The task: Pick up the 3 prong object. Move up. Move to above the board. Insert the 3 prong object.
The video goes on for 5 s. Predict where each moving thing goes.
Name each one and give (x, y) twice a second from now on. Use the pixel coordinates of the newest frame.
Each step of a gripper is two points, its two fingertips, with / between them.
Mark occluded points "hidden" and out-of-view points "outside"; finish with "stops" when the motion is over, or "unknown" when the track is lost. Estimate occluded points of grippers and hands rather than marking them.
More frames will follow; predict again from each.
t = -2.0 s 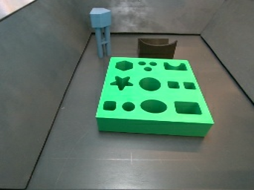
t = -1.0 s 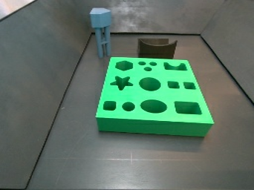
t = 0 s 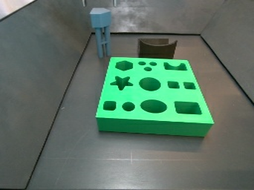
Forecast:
blue three-prong peg: (102, 30) (102, 30) (101, 30) (100, 29) (100, 24) (99, 19) (97, 7) (96, 0) (100, 0) (112, 0) (123, 0)
gripper: (115, 6)/(88, 7) (114, 13)/(88, 13) (115, 20)/(90, 21) (106, 20)/(95, 20) (107, 18)/(95, 19) (105, 11)/(94, 11) outside outside outside outside outside

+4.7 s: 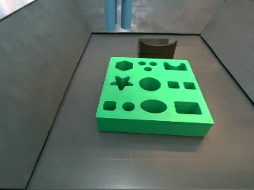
blue three-prong peg: (117, 0) (127, 0) (137, 0) (148, 2) (155, 12) (152, 20) (150, 28) (150, 34) (149, 36) stops
gripper: outside outside outside outside outside outside/(151, 2) (160, 8)/(148, 11) (160, 15)/(148, 18) (159, 18)/(148, 21) stops

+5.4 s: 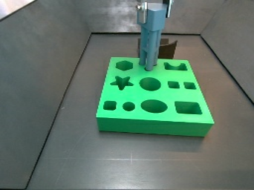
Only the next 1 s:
blue three-prong peg: (151, 37) (150, 40) (150, 43)
gripper: (161, 19)/(149, 22) (161, 19)/(148, 22) (160, 29)/(148, 31)

